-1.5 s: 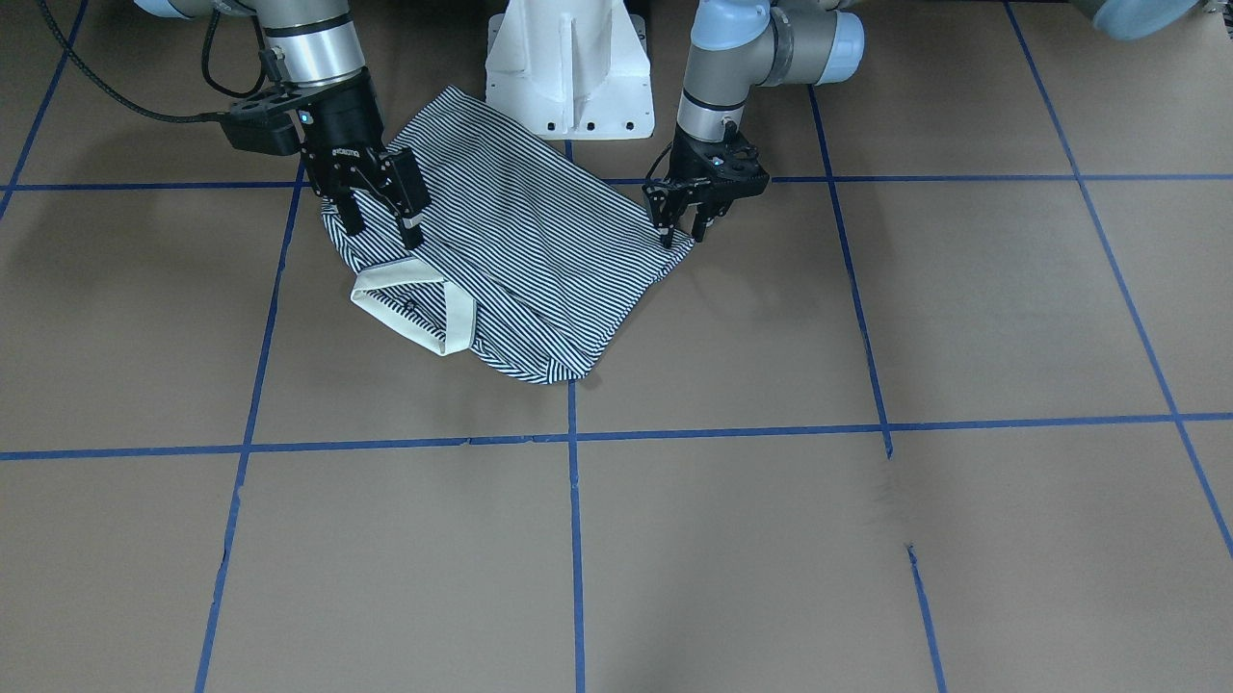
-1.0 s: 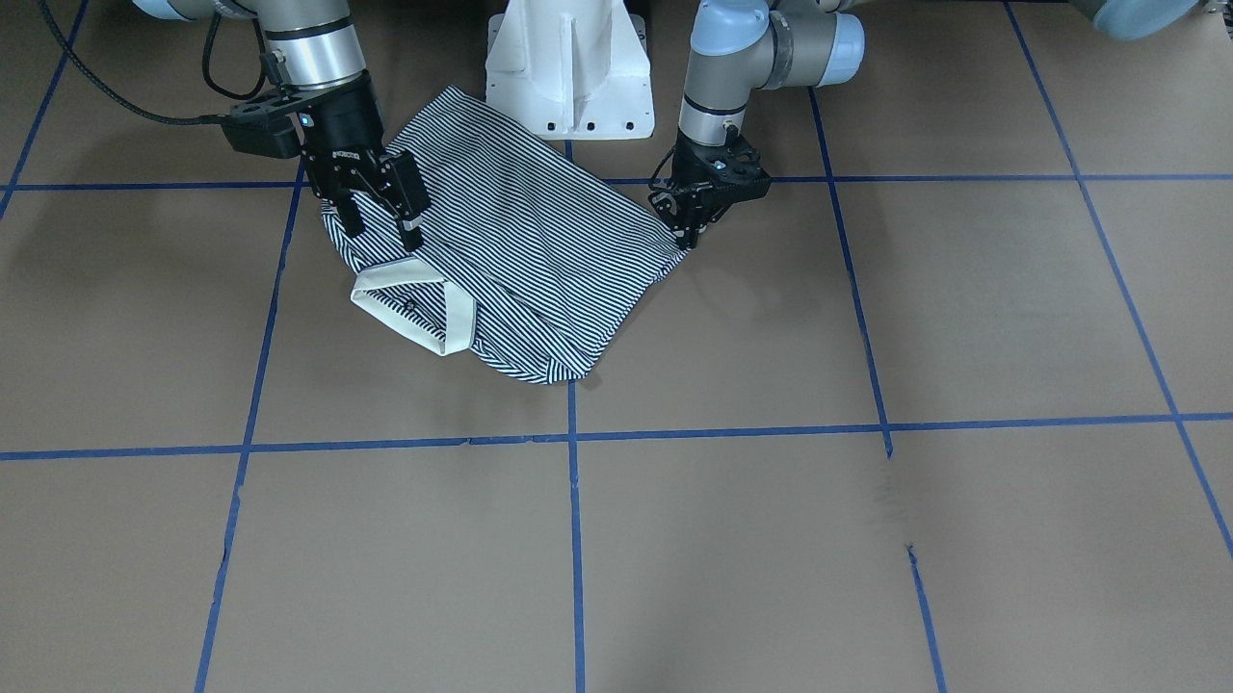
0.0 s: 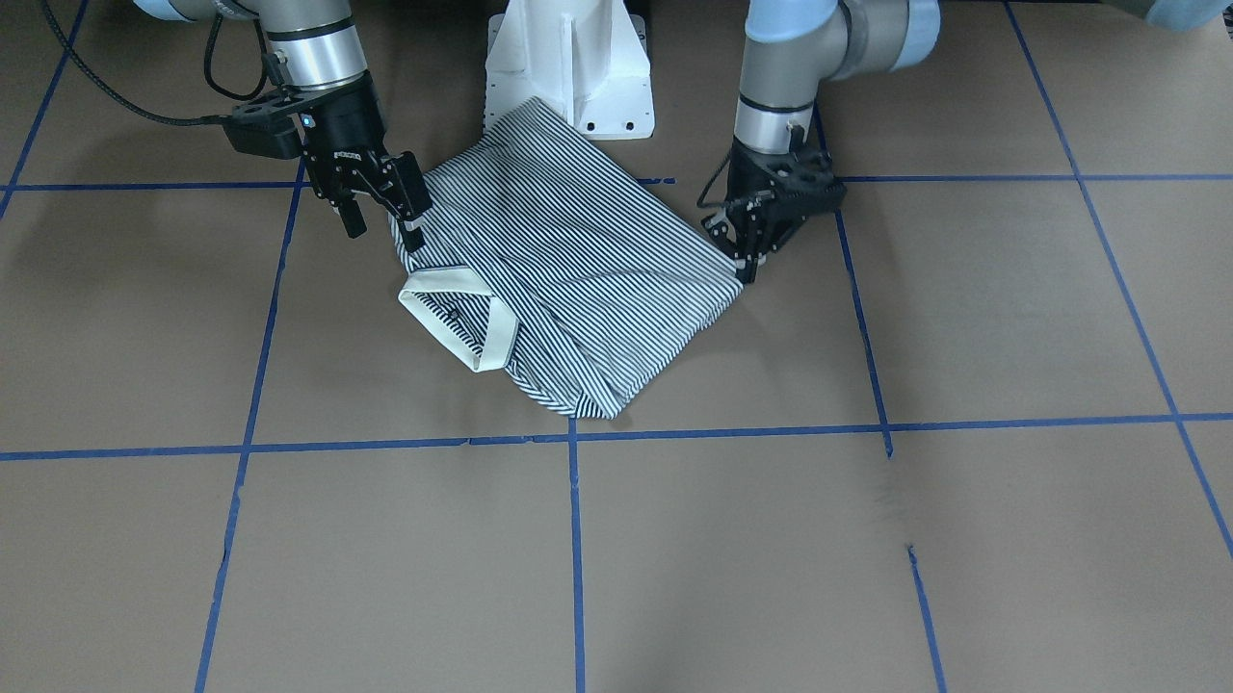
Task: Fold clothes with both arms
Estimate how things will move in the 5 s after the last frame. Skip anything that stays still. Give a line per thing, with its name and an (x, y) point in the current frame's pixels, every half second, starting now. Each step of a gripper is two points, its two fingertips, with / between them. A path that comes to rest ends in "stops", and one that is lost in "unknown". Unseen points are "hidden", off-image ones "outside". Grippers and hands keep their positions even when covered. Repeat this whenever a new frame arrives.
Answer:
striped shirt with white collar: (562, 268) (611, 346) (629, 378) stops
robot's left gripper: (743, 285)/(742, 285) (762, 458)/(761, 458) (763, 538)/(752, 541) (811, 450)/(778, 451) (818, 437)/(785, 437) stops
robot's right gripper: (416, 252)/(361, 240) (419, 250)/(365, 238) (438, 252)/(383, 240) (544, 284)/(482, 273) (570, 255)/(505, 255) (591, 243)/(528, 245) (595, 237)/(533, 236) (591, 239)/(530, 238) (573, 243)/(513, 242) (513, 248)/(450, 248) (488, 255)/(422, 256)

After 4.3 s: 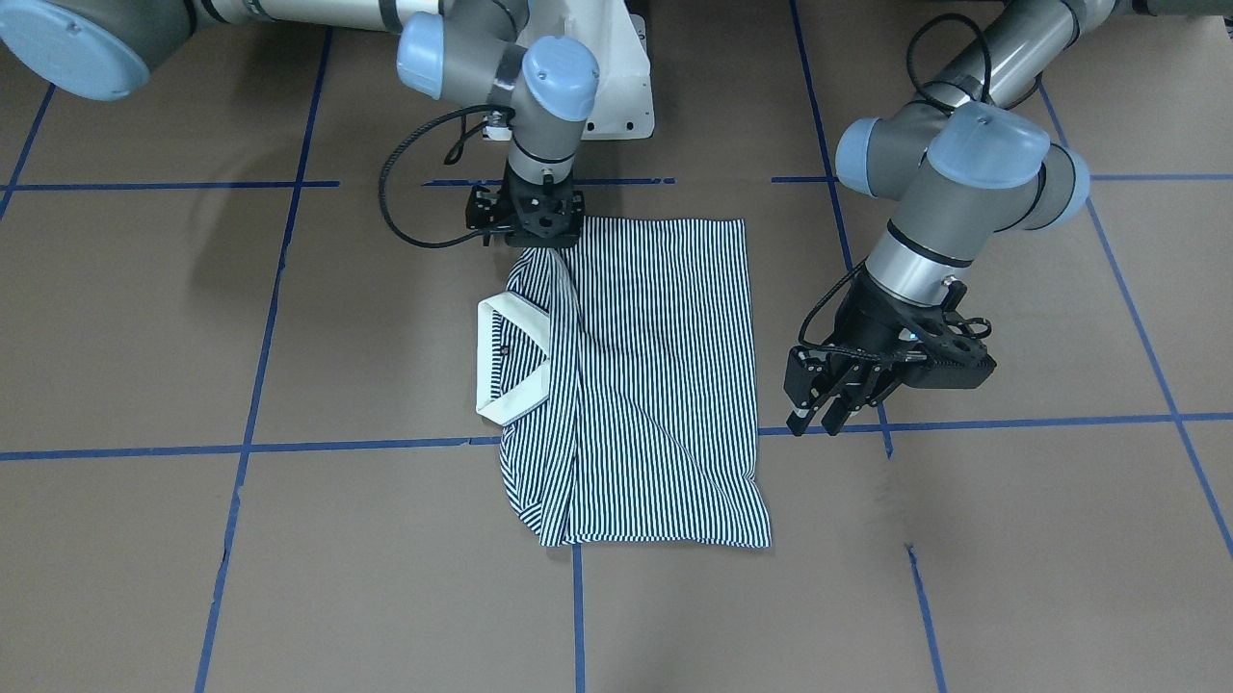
robot's left gripper: (824, 434)/(792, 434) (824, 434)/(791, 434) (827, 432)/(794, 433) (830, 431)/(798, 431) (831, 427)/(798, 427) (833, 426)/(801, 427) (835, 427)/(803, 427) (836, 426)/(804, 426) (838, 422)/(806, 421) stops
robot's right gripper: (549, 247)/(488, 246) (480, 252)/(416, 253) (529, 264)/(462, 266) (583, 296)/(518, 299) (573, 308)/(509, 310) (565, 318)/(500, 319) (527, 338)/(460, 339) (508, 336)/(438, 338) (547, 310)/(478, 303) (577, 267)/(524, 245) (578, 248)/(541, 226)

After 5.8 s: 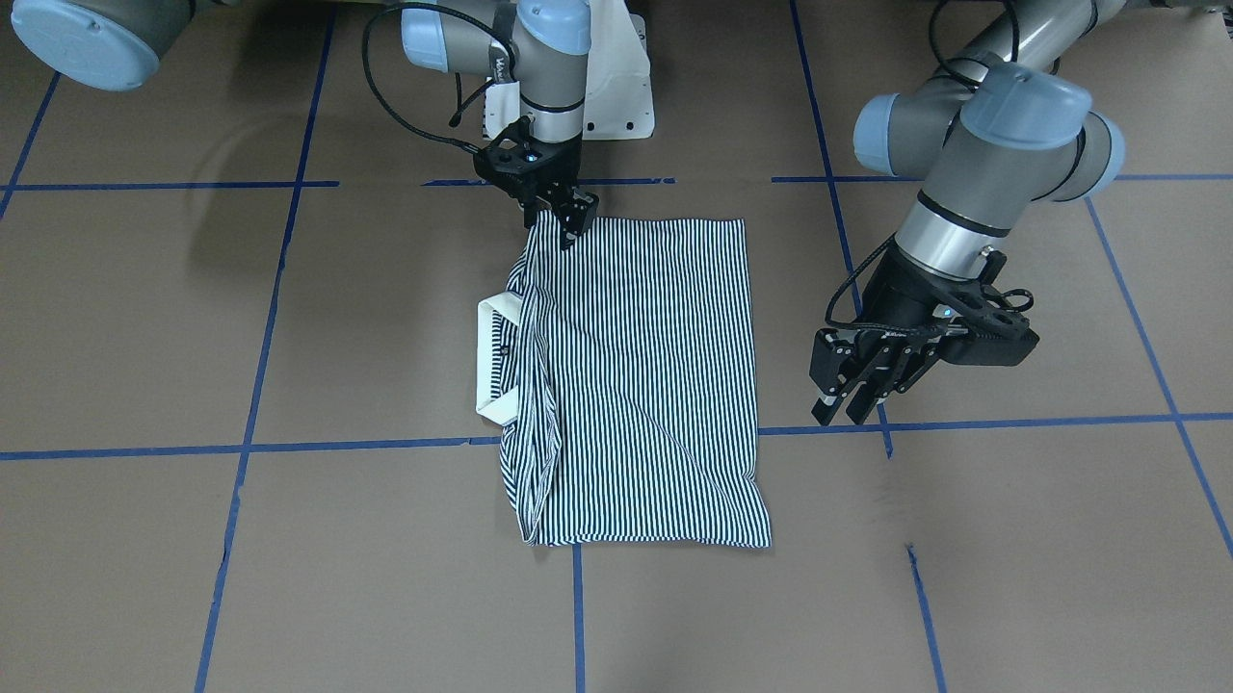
striped shirt with white collar: (628, 381) (628, 381) (625, 376) (621, 370) (617, 364) (615, 362) (615, 362) (615, 361) (615, 361) (613, 359) (607, 350)
robot's left gripper: (850, 424)/(818, 424) (851, 423)/(819, 424) (852, 423)/(819, 424) (832, 385)/(799, 386) (759, 274)/(731, 276) (731, 224)/(703, 229) (719, 212)/(693, 217) (715, 210)/(691, 215) (709, 205)/(689, 209) (700, 204)/(695, 205) (692, 196)/(692, 196)
robot's right gripper: (566, 251)/(532, 231) (558, 250)/(532, 235) (550, 240)/(547, 239) (540, 229)/(538, 228) (520, 217)/(517, 216) stops

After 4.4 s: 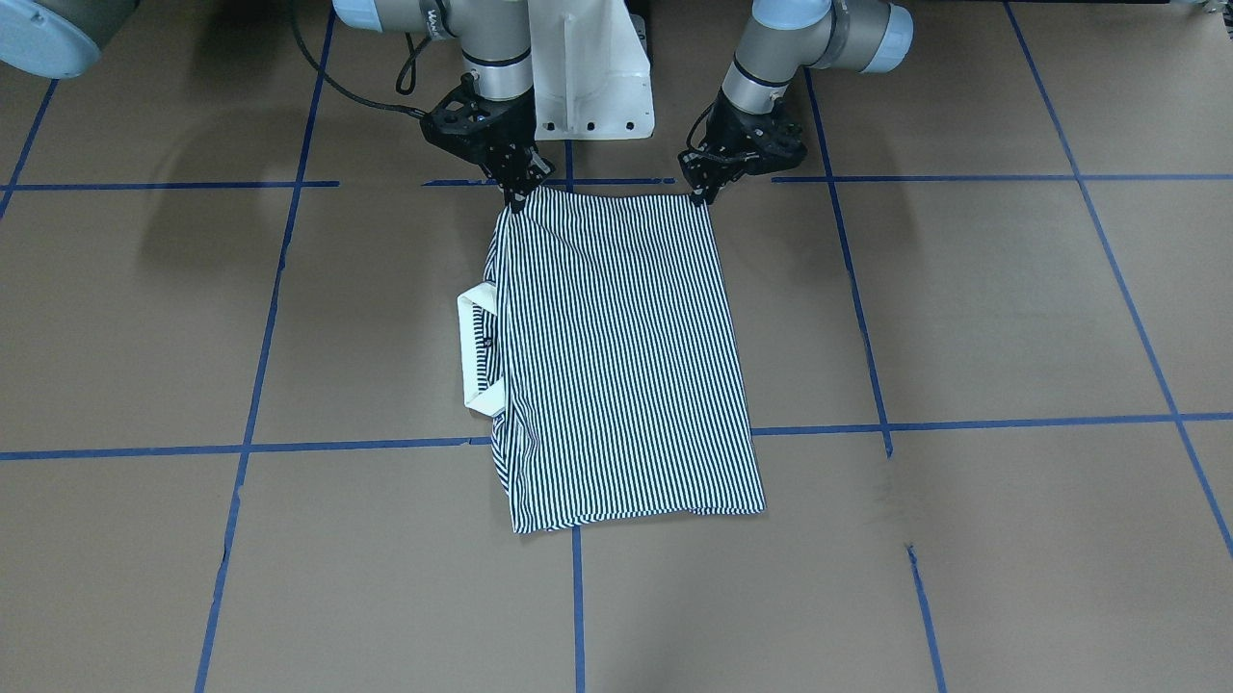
striped shirt with white collar: (615, 360) (608, 352) (602, 343) (599, 346) (603, 381) (603, 395) (603, 409) (601, 421) (597, 430) stops
robot's left gripper: (704, 204)/(691, 206) (694, 200)/(694, 200) (678, 158)/(678, 158) (684, 205)/(684, 205) (738, 300)/(737, 300) (738, 341)/(737, 341) (741, 365)/(741, 365) (795, 492)/(781, 495) (841, 504)/(804, 507) (970, 487)/(932, 483) outside/(1219, 444)
robot's right gripper: (518, 215)/(515, 213) (517, 215)/(514, 214) (498, 195)/(495, 194) (496, 229)/(493, 228) (526, 330)/(523, 329) (534, 390)/(532, 388) (534, 412)/(531, 410) (506, 536)/(493, 525) (488, 587)/(432, 545) (273, 582)/(200, 555) outside

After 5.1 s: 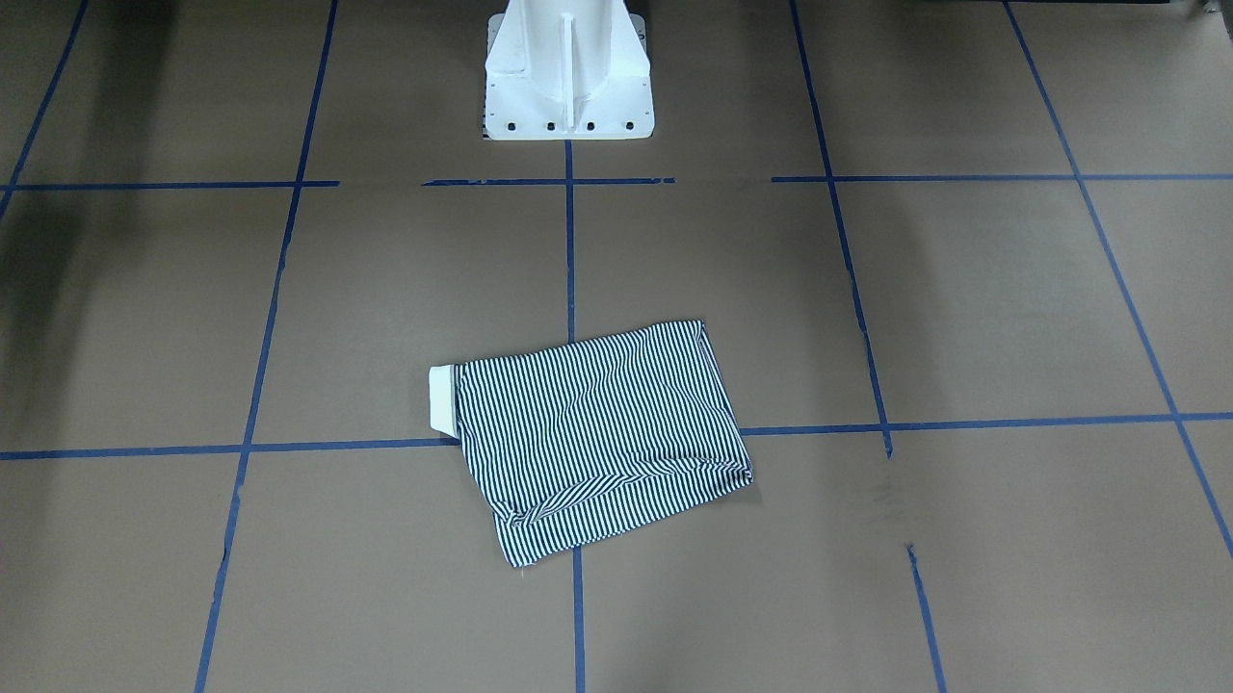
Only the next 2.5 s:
robot's left gripper: outside outside outside outside outside/(1231, 267) outside/(1221, 262)

